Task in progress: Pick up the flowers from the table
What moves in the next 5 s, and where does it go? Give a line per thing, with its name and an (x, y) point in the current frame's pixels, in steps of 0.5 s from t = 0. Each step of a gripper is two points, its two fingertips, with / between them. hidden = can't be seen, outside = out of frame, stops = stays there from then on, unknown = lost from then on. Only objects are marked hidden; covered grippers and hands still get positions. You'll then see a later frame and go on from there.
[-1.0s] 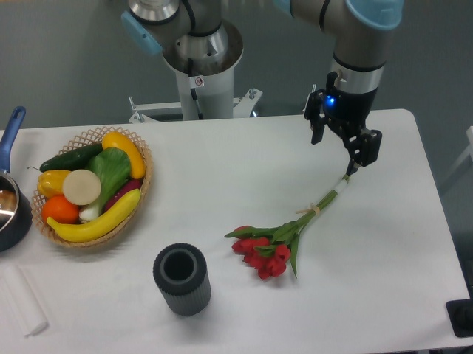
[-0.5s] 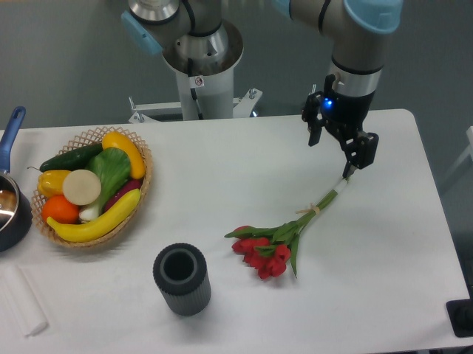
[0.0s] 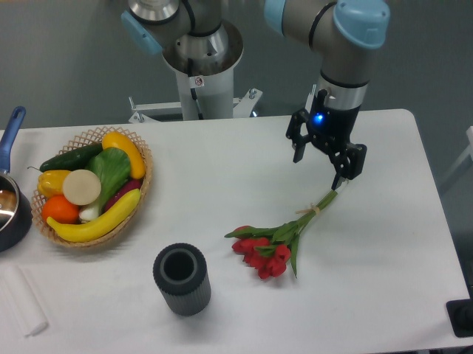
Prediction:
red tulip bouquet: (281, 237) (281, 237) (281, 237) (281, 237) (281, 237) (281, 237) (281, 237) (282, 239) (286, 243) (299, 241) (317, 230)
gripper: (333, 186)/(298, 162) (309, 205)/(272, 182) (307, 225)/(272, 205) (307, 238)/(273, 217) (305, 244)/(273, 222) (306, 241)/(274, 220) (308, 242)/(277, 221) (302, 240)/(282, 227) (298, 239)/(288, 233) (310, 233)/(299, 226) (345, 231)/(331, 226)

